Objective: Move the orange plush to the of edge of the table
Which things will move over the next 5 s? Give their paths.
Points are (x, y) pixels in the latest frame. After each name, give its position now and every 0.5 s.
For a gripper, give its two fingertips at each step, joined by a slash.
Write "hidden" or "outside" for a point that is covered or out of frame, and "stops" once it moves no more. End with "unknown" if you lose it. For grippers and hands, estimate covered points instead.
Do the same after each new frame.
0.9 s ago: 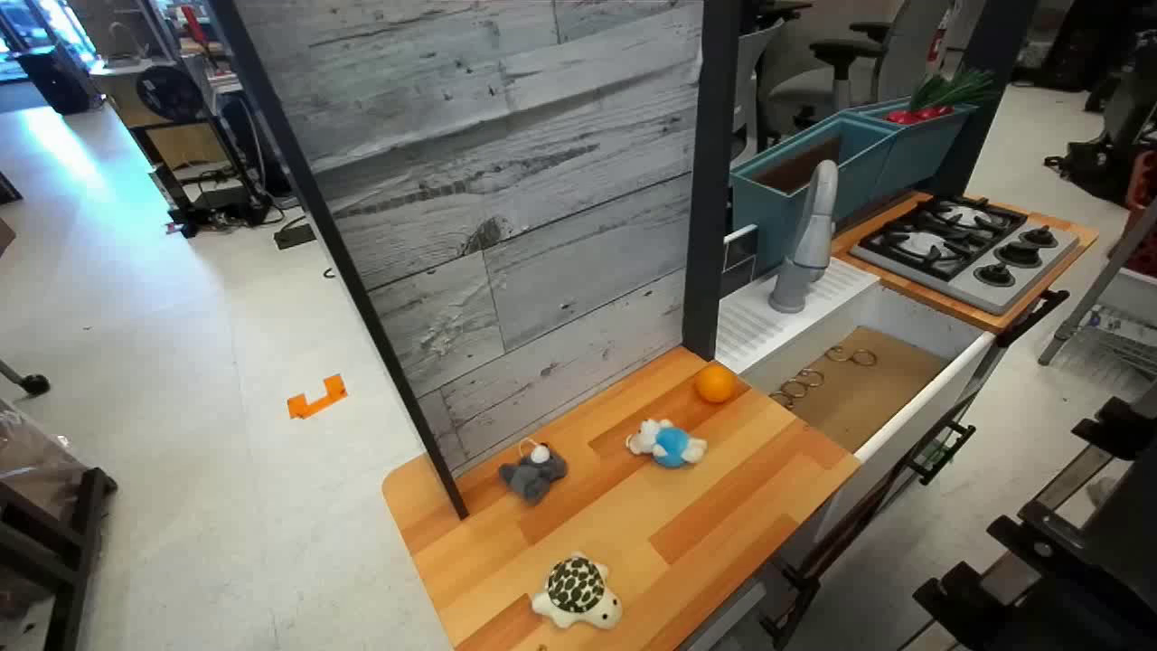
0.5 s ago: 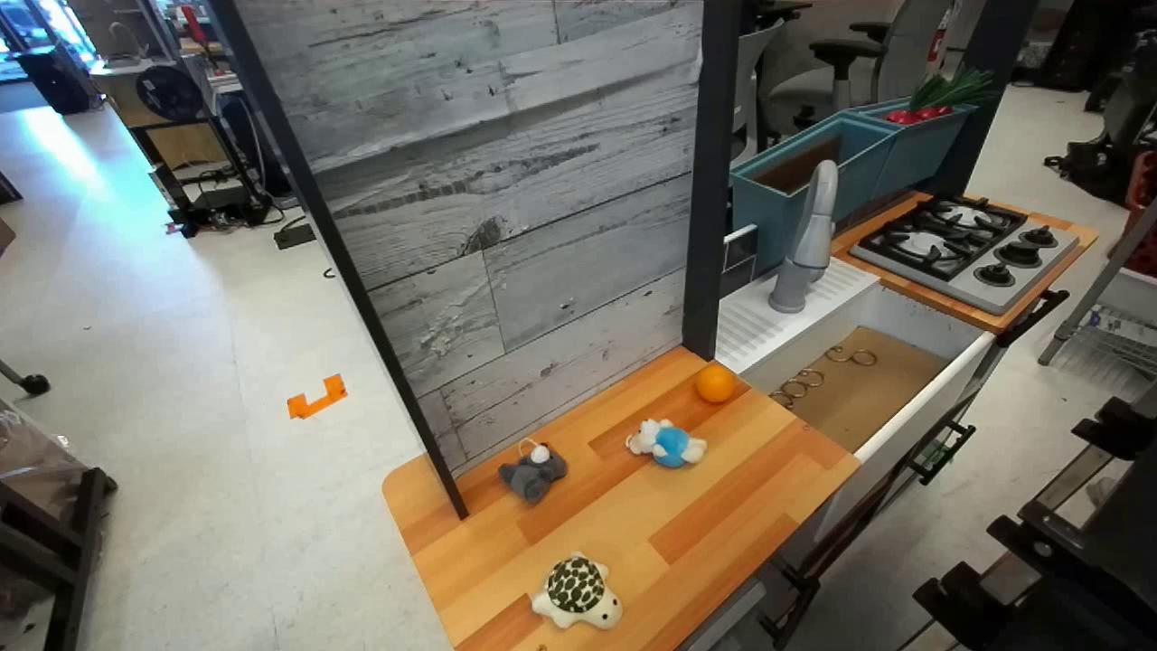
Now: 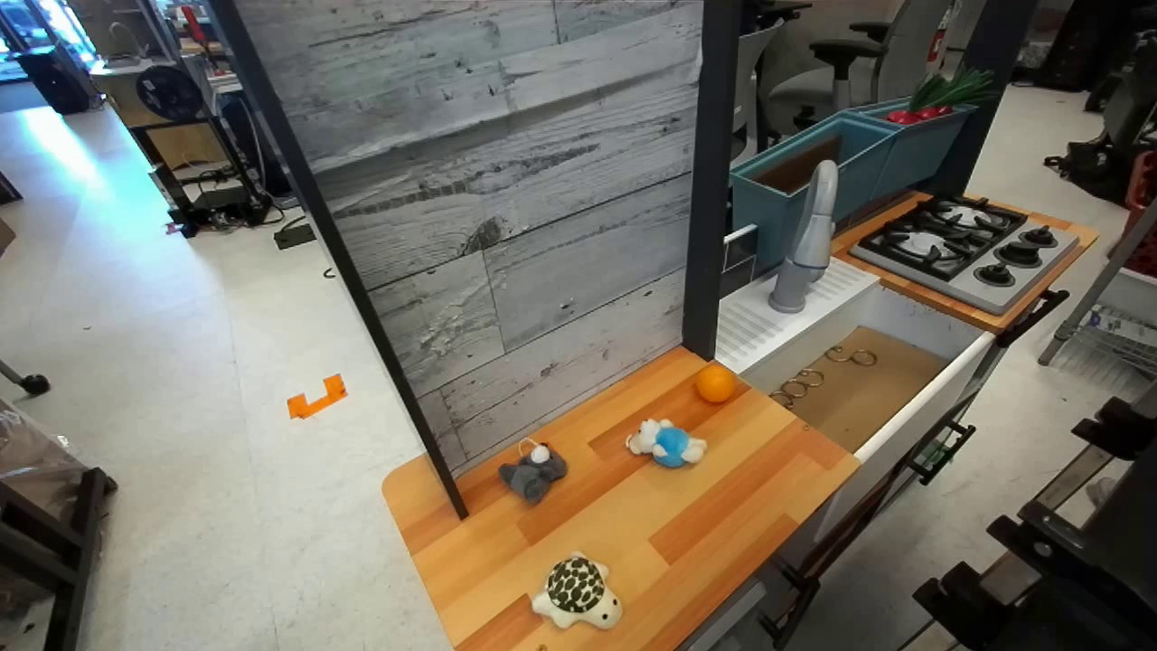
gripper: outside outside outside/(1143, 155) (959, 203)/(887, 260) (805, 276)/(746, 324) (770, 319)/(716, 364) (752, 349)/(701, 391) (744, 359)/(694, 400) (735, 375)/(701, 405) (731, 378)/(713, 397) (740, 383)/(724, 405)

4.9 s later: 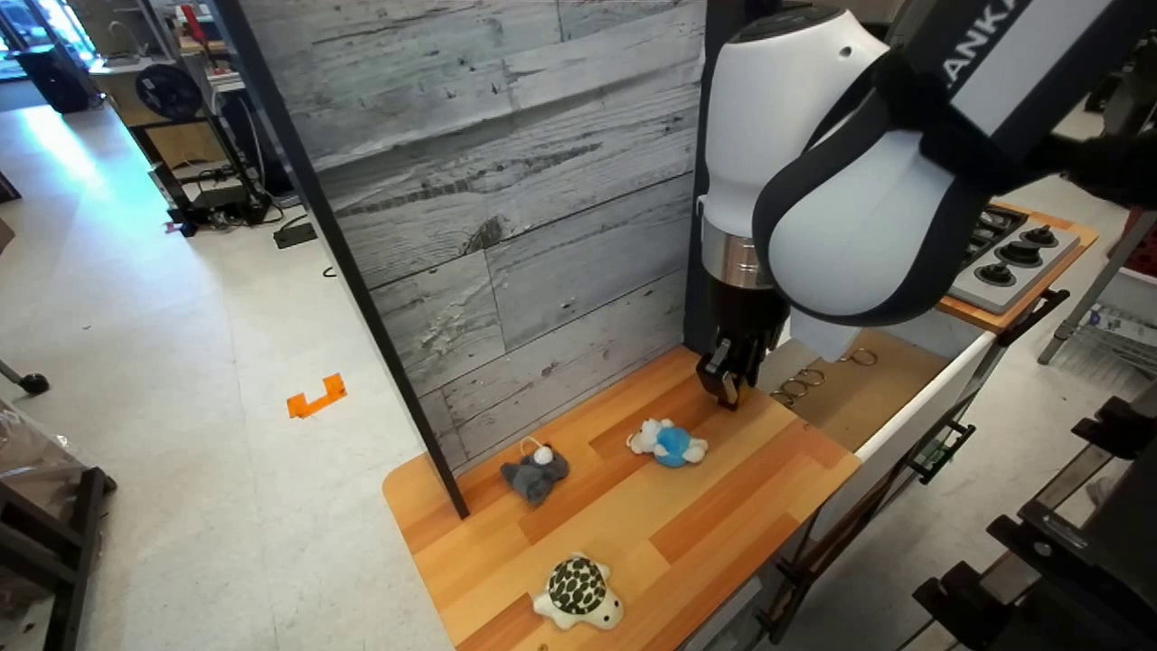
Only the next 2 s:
orange plush ball: (730, 385) (732, 403) (785, 456) (790, 465) (795, 474)
gripper: (744, 382)/(728, 403) (743, 397)/(726, 422) (797, 446)/(779, 473) (814, 454)/(794, 484) (824, 422)/(779, 481)

